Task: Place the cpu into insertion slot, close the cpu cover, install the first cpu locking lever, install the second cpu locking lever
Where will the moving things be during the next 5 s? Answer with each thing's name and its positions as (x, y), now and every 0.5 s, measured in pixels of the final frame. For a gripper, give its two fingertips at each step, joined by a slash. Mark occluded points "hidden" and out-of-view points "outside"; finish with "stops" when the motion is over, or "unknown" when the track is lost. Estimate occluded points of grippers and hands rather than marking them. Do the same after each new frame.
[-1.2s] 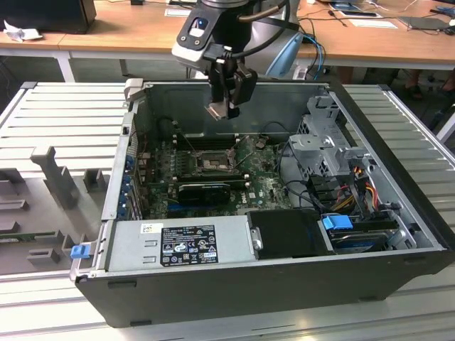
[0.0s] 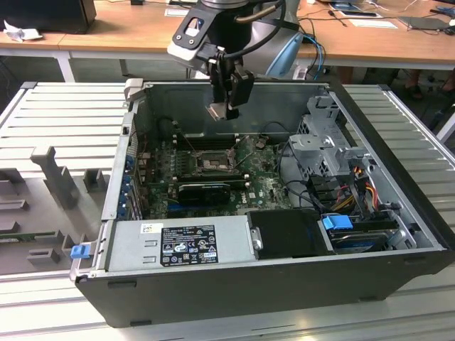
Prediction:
silver CPU chip: (222, 111) (222, 111) (222, 111) (222, 112) (222, 113) (222, 115) (222, 118) (221, 119) stops
gripper: (231, 120)/(220, 106) (231, 120)/(221, 106) (230, 121)/(222, 106) (230, 122)/(222, 107) (230, 123)/(222, 108) (230, 125)/(222, 110) (229, 127)/(222, 112) (229, 128)/(222, 114) stops

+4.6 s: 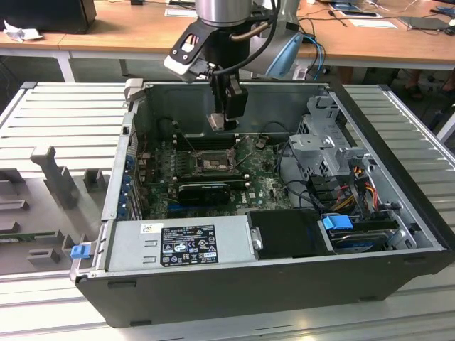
silver CPU chip: (221, 121) (221, 122) (221, 123) (221, 124) (220, 126) (219, 130) (219, 133) (218, 137) (218, 142) (217, 146) (217, 150)
gripper: (229, 131)/(222, 116) (229, 132)/(221, 117) (229, 133)/(221, 118) (229, 133)/(221, 119) (228, 136)/(221, 121) (228, 139)/(221, 124) (227, 144)/(221, 129) (226, 148)/(221, 133) (225, 153)/(221, 137) (225, 157)/(220, 141) (224, 161)/(221, 146)

